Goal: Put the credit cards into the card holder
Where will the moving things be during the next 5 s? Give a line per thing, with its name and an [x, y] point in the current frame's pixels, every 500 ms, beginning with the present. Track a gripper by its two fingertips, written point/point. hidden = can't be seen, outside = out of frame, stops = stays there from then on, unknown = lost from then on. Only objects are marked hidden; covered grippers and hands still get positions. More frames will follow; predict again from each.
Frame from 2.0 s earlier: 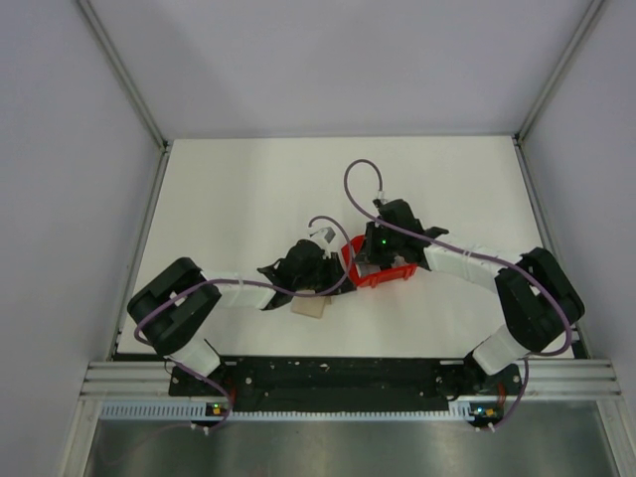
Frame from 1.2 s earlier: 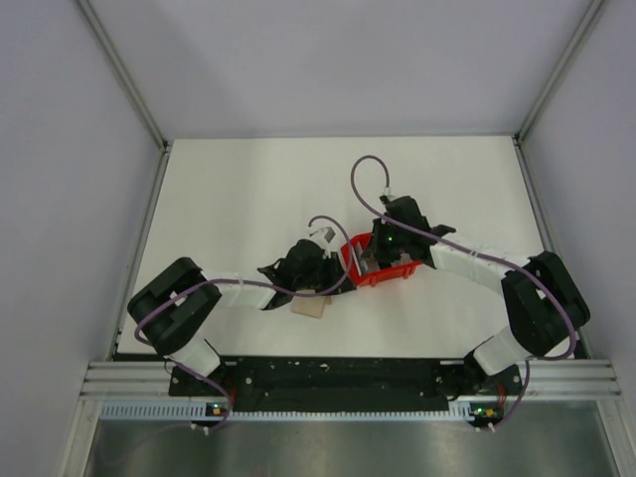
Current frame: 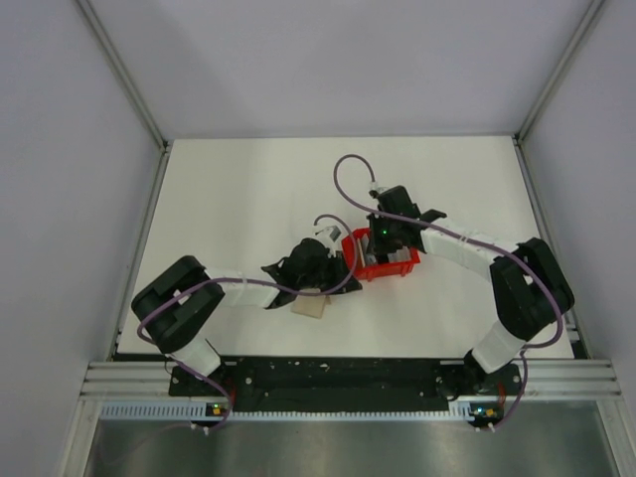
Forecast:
red plastic bin: [381, 253] [381, 251] [381, 253] [382, 253] [388, 251] [393, 247] stops
silver credit card: [368, 251] [381, 241] [353, 243] [361, 257] [356, 267] [333, 279] [336, 288] stops
gold card with dark stripe: hidden [364, 254] [366, 256] hidden hidden hidden [378, 257] [378, 257] [378, 257] hidden hidden
robot's left gripper: [358, 286]/[361, 285] [363, 287]/[368, 287] [301, 262]/[329, 259] [267, 287]/[297, 282] [272, 292]/[302, 288] [257, 295]/[286, 286] [264, 298]/[292, 292] [285, 299]/[286, 299] [290, 301]/[290, 301] [292, 301]/[292, 301] [304, 305]/[304, 305]
robot's right gripper: [368, 251]/[369, 251] [384, 240]/[384, 240] [354, 243]/[354, 243] [356, 263]/[356, 263] [368, 261]/[368, 261] [322, 281]/[322, 281] [335, 289]/[336, 289] stops

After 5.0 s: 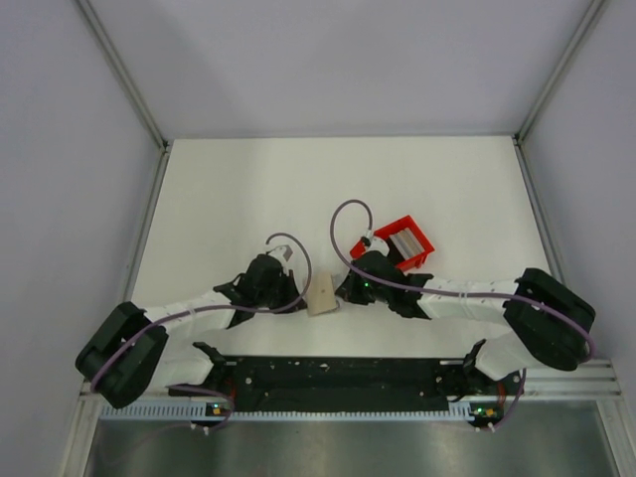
beige card holder: [322, 294] [322, 294] [317, 295] [313, 294] stops
silver credit card: [338, 290] [326, 289] [314, 293] [308, 294] [306, 296] [306, 296] [306, 296] [311, 293] [335, 280] [341, 283] [340, 285]
robot's left gripper: [305, 305]/[305, 305] [301, 296]/[301, 296] [297, 291]/[297, 291] [296, 287]/[296, 287] [274, 286]/[278, 285] [269, 291]/[280, 286] [267, 286]/[280, 281] [283, 290]/[283, 290] stops
robot's right gripper: [337, 291]/[337, 291] [321, 289]/[322, 289] [309, 298]/[309, 298] [303, 299]/[303, 299] [307, 299]/[307, 299] [307, 299]/[307, 299] [307, 299]/[307, 299] [307, 296]/[308, 296] [340, 287]/[341, 287] stops

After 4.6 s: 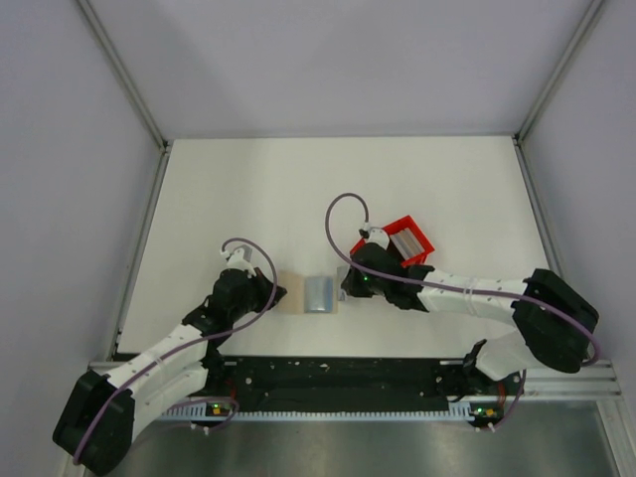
silver credit card: [343, 284] [340, 285] [329, 286] [317, 286] [311, 287] [318, 290] stops
robot's right gripper: [343, 284]/[343, 284] [339, 286]/[339, 286] [333, 286]/[333, 286] [319, 286]/[319, 286] [304, 285]/[304, 285] [312, 284]/[312, 284] [319, 292]/[319, 292] [318, 298]/[318, 298] [316, 297]/[316, 297] [317, 296]/[317, 296] [317, 292]/[317, 292]

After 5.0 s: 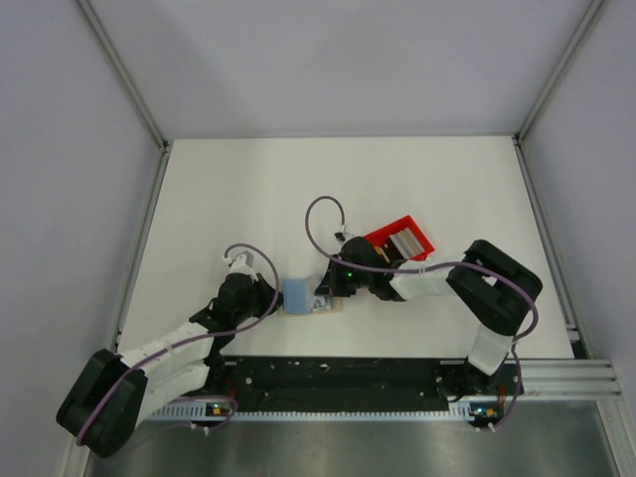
silver credit card: [319, 293] [319, 293] [316, 295] [312, 296] [310, 296] [305, 296] [299, 296] stops
robot's right gripper: [317, 292]/[317, 292] [316, 292]/[316, 292] [311, 296]/[311, 296] [309, 294]/[317, 295] [307, 293]/[316, 293] [301, 296]/[308, 297] [299, 296]/[300, 296] [305, 291]/[310, 291] [347, 252]/[362, 252] [370, 256]/[388, 255] [368, 257]/[387, 253]

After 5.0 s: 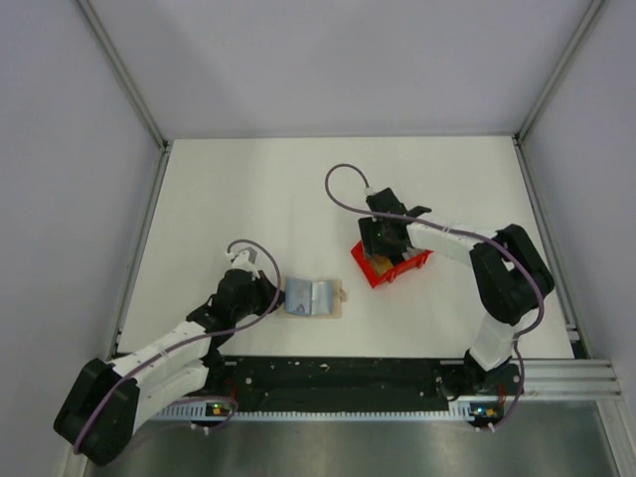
red plastic bin: [391, 255] [387, 258] [386, 260] [385, 260] [384, 259] [384, 256] [385, 255] [385, 255] [378, 262] [372, 266] [367, 270]
gold card with dark stripe: [379, 262] [373, 264] [371, 266] [371, 266] [371, 266] [372, 265] [372, 264] [372, 264] [365, 269] [358, 273] [353, 277]
robot's right gripper: [368, 256]/[387, 253] [374, 260]/[378, 259] [366, 256]/[371, 255] [380, 243]/[400, 238] [377, 254]/[396, 245] [388, 248]/[397, 244] [390, 245]/[393, 243] [389, 247]/[389, 247] [381, 251]/[381, 251] [367, 259]/[369, 258] [355, 266]/[357, 265]

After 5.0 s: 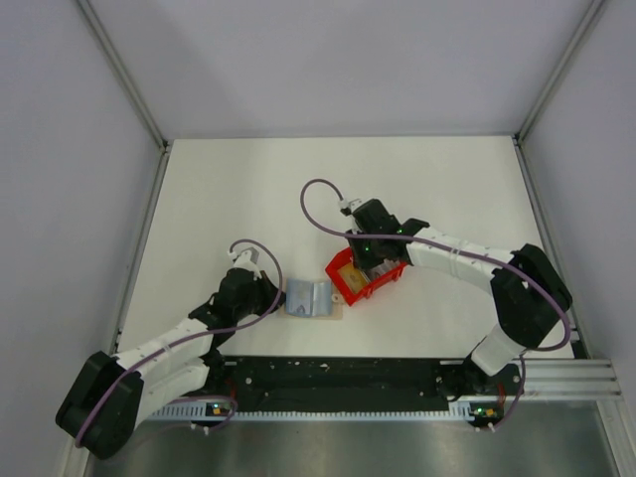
gold card with dark stripe: [353, 277] [353, 277] [353, 277] [353, 277] [353, 277] [353, 276] [355, 274] [360, 271] [363, 268] [361, 268] [358, 271]
robot's right gripper: [355, 266]/[357, 265] [350, 264]/[359, 260] [350, 272]/[362, 267] [353, 271]/[360, 268] [355, 268]/[356, 267] [356, 264]/[357, 264] [354, 265]/[356, 265] [359, 262]/[360, 262] [361, 255]/[362, 255] [361, 259]/[361, 259] [355, 262]/[356, 261]

